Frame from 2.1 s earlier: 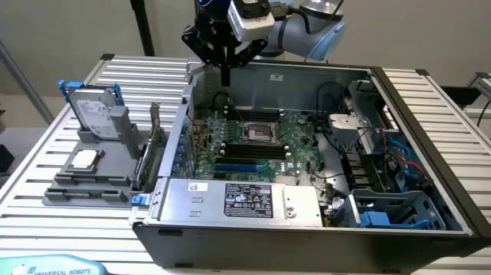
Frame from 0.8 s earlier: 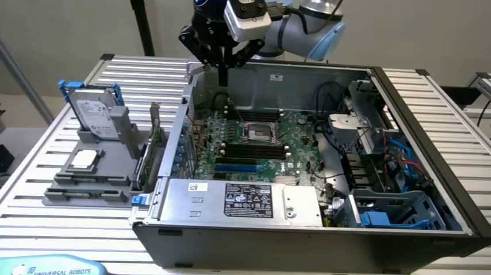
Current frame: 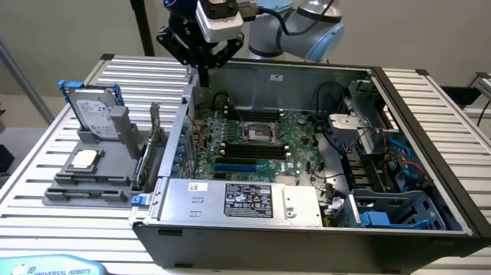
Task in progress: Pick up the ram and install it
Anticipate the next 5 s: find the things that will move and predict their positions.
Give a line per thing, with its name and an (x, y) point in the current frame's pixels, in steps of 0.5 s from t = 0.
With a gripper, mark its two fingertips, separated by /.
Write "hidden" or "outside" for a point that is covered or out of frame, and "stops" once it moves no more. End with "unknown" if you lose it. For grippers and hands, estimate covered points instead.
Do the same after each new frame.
gripper: (205, 83)/(205, 83) (193, 84)/(193, 84) (180, 85)/(180, 85) (167, 87)/(166, 87) (153, 90)/(153, 90) (140, 94)/(139, 94) (125, 98)/(125, 98) (110, 101)/(110, 101) (95, 105)/(94, 105) (79, 108)/(79, 108) (65, 111)/(65, 111)

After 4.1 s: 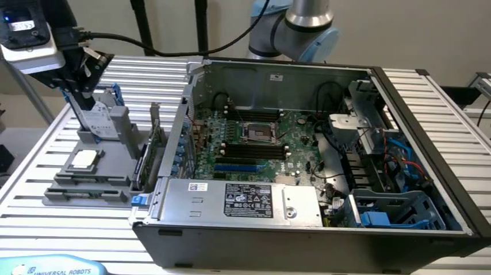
gripper: (92, 105)/(91, 105) (76, 108)/(76, 108) (62, 111)/(62, 111) (54, 114)/(54, 114) stops

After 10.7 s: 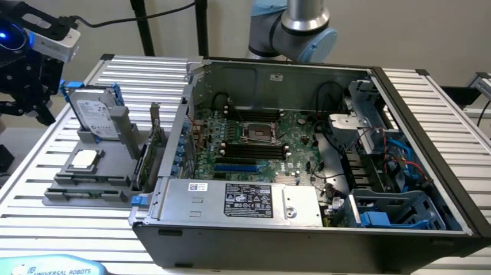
gripper: (47, 121)/(47, 121) (47, 121)/(47, 121) (47, 122)/(47, 122) (47, 123)/(47, 123) (47, 125)/(47, 125) (48, 128)/(48, 128) (52, 132)/(52, 132) (57, 137)/(56, 137) (60, 141)/(58, 143) (66, 141)/(58, 153) (68, 145)/(60, 157)

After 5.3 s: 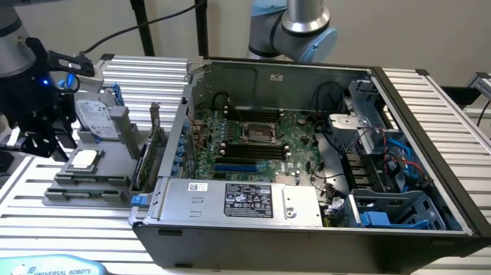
gripper: (70, 147)/(62, 159) (72, 151)/(64, 163) (74, 154)/(66, 166) (75, 157)/(68, 169) (77, 161)/(70, 174) (78, 166)/(72, 178) (80, 171)/(74, 183) (83, 175)/(76, 187) (85, 178)/(79, 190) (87, 181)/(81, 194) (89, 184)/(83, 196)

